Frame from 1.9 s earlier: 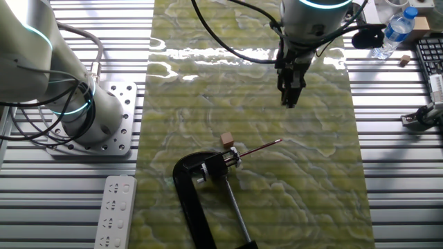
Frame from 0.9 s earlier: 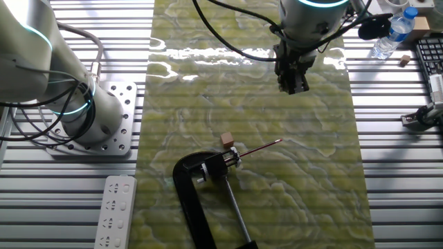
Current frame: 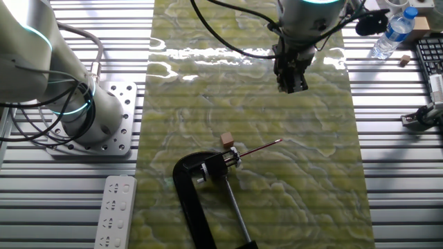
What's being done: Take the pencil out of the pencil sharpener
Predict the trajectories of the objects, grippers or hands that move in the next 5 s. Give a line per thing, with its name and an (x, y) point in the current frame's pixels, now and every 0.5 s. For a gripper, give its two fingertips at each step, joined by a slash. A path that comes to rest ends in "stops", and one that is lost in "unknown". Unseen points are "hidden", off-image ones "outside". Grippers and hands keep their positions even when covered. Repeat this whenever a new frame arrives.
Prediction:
gripper: (283, 88)/(283, 88) (283, 89)/(283, 89) (284, 89)/(284, 89) (283, 89)/(283, 89) (282, 93)/(283, 93) (282, 114)/(286, 120) (273, 133)/(277, 139) (270, 135)/(277, 146) (270, 140)/(273, 147) (268, 143)/(271, 149) (268, 143)/(271, 149)

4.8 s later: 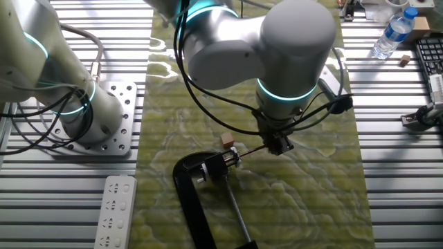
red pencil: (253, 151) (253, 151) (255, 151) (261, 149) (268, 146) (276, 143) (280, 142) (279, 139) (273, 125) (272, 123) (271, 121)
gripper: (268, 143)/(271, 149) (269, 145)/(270, 147) (271, 145)/(272, 147) (277, 143)/(278, 144) (283, 140)/(284, 142) (293, 135)/(294, 137) (302, 132)/(303, 133) (309, 127)/(311, 130) (306, 109)/(311, 120) (301, 89)/(302, 91) (290, 76)/(290, 76)

